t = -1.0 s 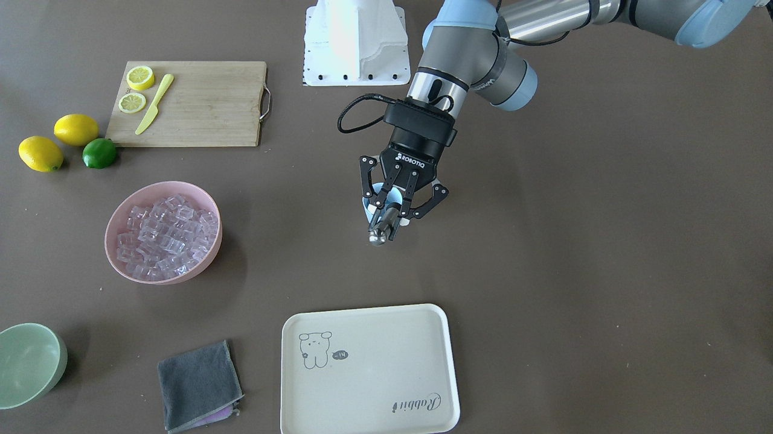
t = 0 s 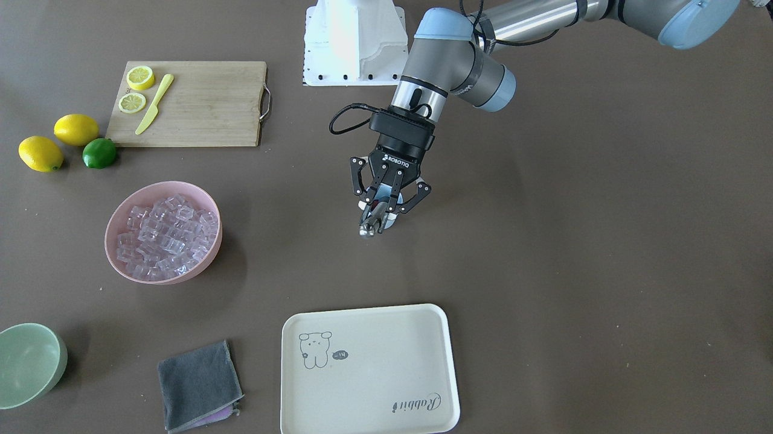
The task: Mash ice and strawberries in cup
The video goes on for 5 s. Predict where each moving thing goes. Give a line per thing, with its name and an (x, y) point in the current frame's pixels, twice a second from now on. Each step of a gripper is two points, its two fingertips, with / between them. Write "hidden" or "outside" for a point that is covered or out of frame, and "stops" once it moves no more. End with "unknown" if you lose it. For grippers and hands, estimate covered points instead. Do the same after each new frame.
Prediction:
steel muddler with black tip: (374, 218) (393, 218) (425, 217) (587, 213) (721, 207) (718, 204) (706, 208) (693, 211) (679, 213) (673, 215) (673, 215)
robot's left gripper: (378, 233)/(363, 227) (372, 223)/(358, 217) (424, 239)/(407, 231) (643, 271)/(625, 267) (735, 231)/(722, 230) (736, 226)/(725, 226) (710, 231)/(699, 230) (736, 239)/(698, 234) outside outside outside

